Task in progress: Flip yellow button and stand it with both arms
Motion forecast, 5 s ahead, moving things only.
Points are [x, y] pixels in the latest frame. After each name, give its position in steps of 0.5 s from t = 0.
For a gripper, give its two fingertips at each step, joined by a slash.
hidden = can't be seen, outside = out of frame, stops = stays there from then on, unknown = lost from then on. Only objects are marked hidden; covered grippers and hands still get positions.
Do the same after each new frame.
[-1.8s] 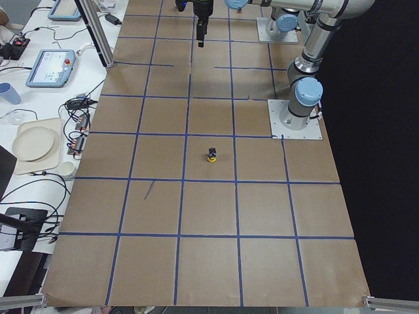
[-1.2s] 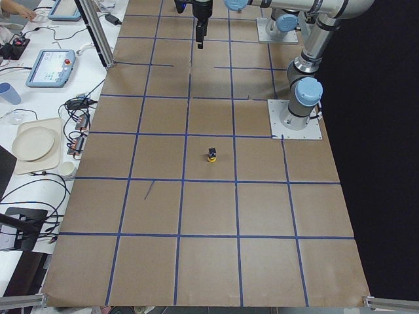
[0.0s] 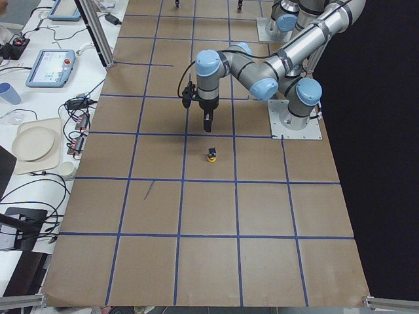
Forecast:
yellow and black push button: [211, 155] [211, 155] [211, 155] [211, 155] [211, 155] [208, 143] [203, 103] [199, 66] hidden hidden hidden
robot's left gripper: [210, 133]/[212, 117] [215, 154]/[214, 137] [213, 160]/[213, 143] [213, 162]/[212, 146] [213, 160]/[213, 149] [210, 152]/[210, 145] [204, 110]/[205, 102] [199, 49]/[200, 40] [204, 10]/[206, 1] outside outside

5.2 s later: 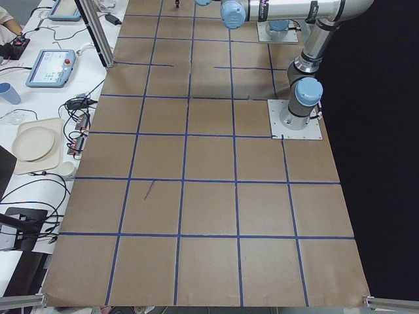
robot's left gripper: outside outside outside outside outside outside outside outside [198, 11]/outside [198, 38]/[197, 24] [198, 40]/[200, 29]

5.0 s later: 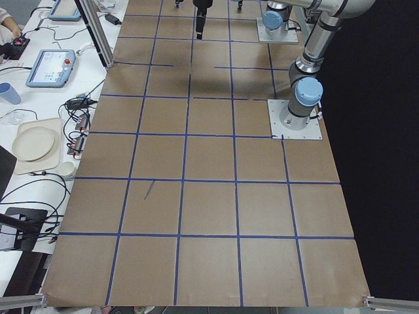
robot's right gripper: outside outside outside outside outside [210, 0]/outside [211, 5]/[206, 4] [212, 5]/[207, 5] [213, 7]/[207, 7] [215, 6]/[205, 6] outside

